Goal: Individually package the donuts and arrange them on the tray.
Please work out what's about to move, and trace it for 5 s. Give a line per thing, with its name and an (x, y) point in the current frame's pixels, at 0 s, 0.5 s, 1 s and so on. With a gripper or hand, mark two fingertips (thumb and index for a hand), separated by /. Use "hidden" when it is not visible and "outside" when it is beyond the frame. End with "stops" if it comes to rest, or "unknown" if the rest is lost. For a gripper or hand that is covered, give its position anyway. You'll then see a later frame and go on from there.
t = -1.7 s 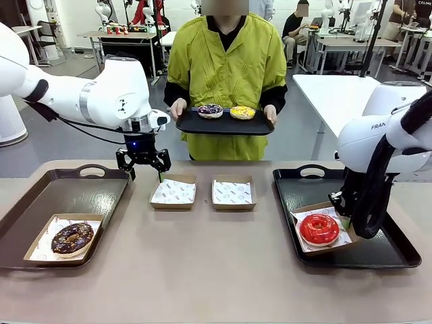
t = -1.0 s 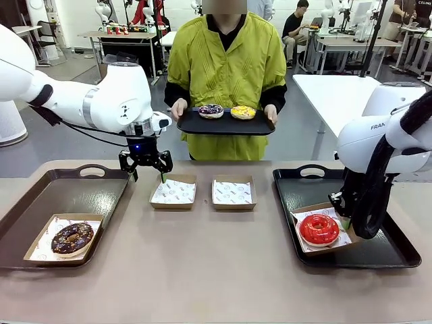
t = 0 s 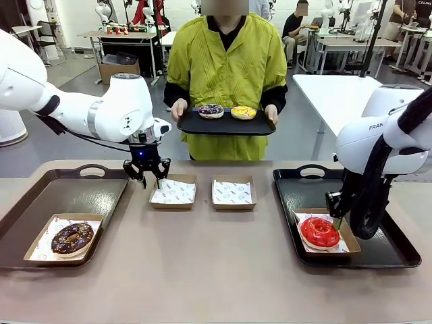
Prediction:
paper-lined cardboard box: (173, 192) (173, 192) (170, 180) (168, 159) (167, 144) stops
white-drizzled chocolate donut: (211, 111) (211, 112) (211, 112) (212, 113) (212, 112) (212, 113) (211, 112) (209, 108) (190, 114) (171, 147) (170, 146)
hand on the left: (180, 115)/(179, 121) (180, 115)/(179, 121) (180, 116)/(179, 122) (181, 117)/(179, 123) (181, 116)/(180, 122) (190, 109)/(186, 116) (208, 101)/(202, 109) (220, 107)/(215, 111) (203, 108)/(188, 113) (192, 140)/(173, 151) (180, 105)/(169, 111)
robot's left gripper: (160, 188)/(146, 188) (155, 190)/(154, 190) (155, 188)/(155, 188) (150, 157)/(149, 157) (148, 131)/(148, 131) stops
robot's right gripper: (362, 227)/(331, 225) (363, 227)/(329, 224) (363, 223)/(328, 218) (385, 201)/(360, 180) (428, 208)/(424, 179) outside stops

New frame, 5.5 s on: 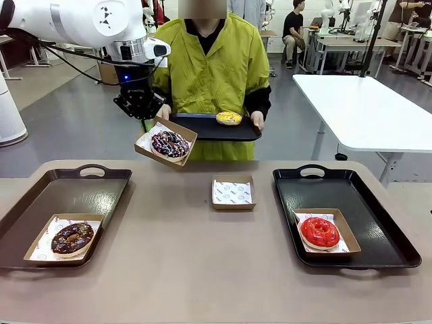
paper-lined cardboard box: (166, 142) (117, 138) (95, 157) (77, 173) (77, 175) (77, 177) (78, 181) stops
white-drizzled chocolate donut: (170, 146) (121, 141) (99, 161) (81, 177) (82, 179) (82, 180) (83, 184) stops
yellow glazed donut: (229, 119) (226, 119) (233, 118) (239, 116) (242, 116) stops
small flat black tray: (212, 128) (208, 128) (216, 126) (222, 125) (224, 124) (225, 124) stops
hand on the left: (166, 119)/(163, 124) (164, 122)/(159, 127) (172, 120)/(167, 125) (178, 119)/(173, 124) (180, 118)/(176, 123) (182, 117)/(178, 122) stops
hand on the right: (257, 125)/(260, 130) (254, 125)/(258, 130) (261, 123)/(265, 128) (267, 122)/(271, 128) (269, 122)/(273, 128) (271, 122)/(275, 128) (271, 121)/(274, 127) outside outside outside outside
robot's left gripper: (147, 131)/(147, 131) (103, 127)/(103, 127) (68, 150)/(68, 150) (59, 164)/(58, 164) (59, 164)/(59, 164) (60, 169)/(59, 169) (58, 174)/(58, 174) (61, 175)/(61, 175) stops
robot's right gripper: outside (402, 166)/(393, 137) (326, 152)/(306, 130) (308, 160)/(286, 141) (310, 159)/(288, 141) (303, 155)/(277, 141) (283, 154)/(254, 149) (274, 165)/(246, 162) (274, 176)/(245, 173) (271, 181)/(243, 178) (272, 183)/(245, 180)

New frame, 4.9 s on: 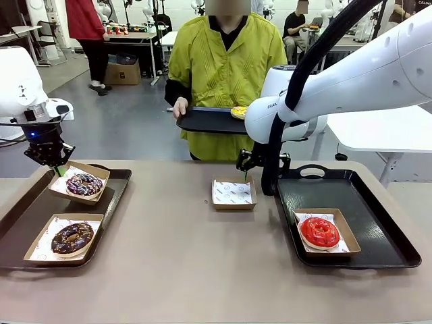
paper-lined cardboard box: (234, 192) (234, 192) (234, 192) (234, 192) (236, 190) (236, 180) (238, 151) (236, 138) (234, 135) stops
yellow glazed donut: (243, 113) (242, 113) (242, 113) (242, 113) (242, 113) (242, 114) (242, 114) (241, 114) (241, 113) (240, 112) (237, 106)
hand on the left: (183, 113)/(179, 119) (182, 114)/(178, 119) (182, 115)/(177, 120) (182, 115)/(177, 120) (182, 115)/(177, 120) (182, 115)/(177, 121) (182, 115)/(176, 121) (183, 114)/(176, 120) (203, 110)/(201, 112) (236, 103)/(244, 99) (235, 104)/(243, 98)
robot's left gripper: (61, 175)/(61, 175) (63, 180)/(63, 180) (75, 177)/(53, 178) (76, 177)/(51, 177) (78, 176)/(48, 176) (79, 172)/(52, 176) (35, 157)/(26, 172) outside stops
robot's right gripper: (273, 183)/(245, 180) (268, 190)/(241, 187) (256, 193)/(247, 192) (252, 192)/(251, 192) (253, 192)/(253, 192) (253, 185)/(252, 185) (263, 146)/(262, 146) (258, 130)/(258, 130) stops

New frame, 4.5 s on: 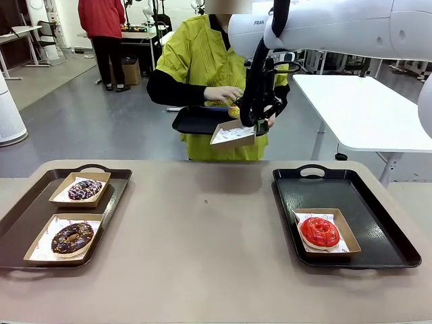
paper-lined cardboard box: (234, 134) (234, 134) (234, 135) (234, 135) (238, 134) (270, 128) (314, 130) (323, 153) (326, 164) (325, 168) (324, 176)
yellow glazed donut: (240, 112) (237, 106) (232, 114) (230, 131) (235, 133) (265, 127) (305, 130) (315, 154) (318, 165) (318, 169) (317, 176)
small flat black tray: (221, 122) (222, 121) (224, 122) (224, 123) (217, 125) (206, 128) (206, 128) (217, 127) (243, 119) (277, 111) (305, 112)
hand on the left: (236, 103)/(244, 99) (235, 104)/(243, 98) (238, 113)/(240, 113) (225, 113)/(220, 122) (191, 111)/(186, 119) (162, 121)/(158, 126) (161, 123)/(158, 128) (170, 125)/(169, 132) (206, 119)/(206, 128) (254, 114)/(254, 122) (292, 116)/(296, 122)
hand on the right: (268, 121)/(270, 127) (268, 120)/(270, 126) (270, 120)/(272, 126) (270, 120)/(272, 126) (263, 122)/(265, 128) (252, 124)/(256, 129) (251, 123)/(255, 128) (257, 120)/(261, 124) (267, 107)/(277, 111) (275, 97)/(291, 99) outside
robot's right gripper: (257, 130)/(257, 130) (257, 130)/(257, 130) (257, 130)/(257, 130) (257, 130)/(257, 130) (257, 130)/(257, 130) (290, 118)/(289, 118) (346, 116)/(345, 116) (345, 147)/(345, 147) (343, 165)/(342, 165) (344, 161)/(343, 161) (348, 172)/(347, 172)

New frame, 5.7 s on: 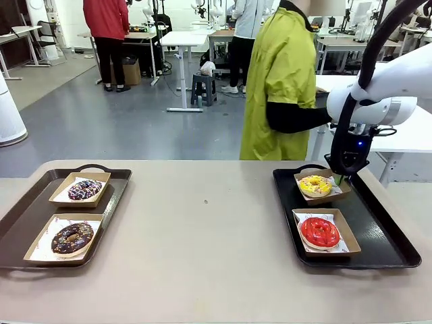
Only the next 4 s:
small flat black tray: (344, 113) (360, 118) (366, 121) stops
hand on the left: (346, 119)/(354, 121) (369, 129)/(376, 131) (376, 133)/(383, 136) stops
robot's right gripper: (339, 184)/(339, 184) (344, 182)/(330, 181) (356, 177)/(329, 174) (392, 169)/(364, 160) (424, 169)/(419, 145) outside stops

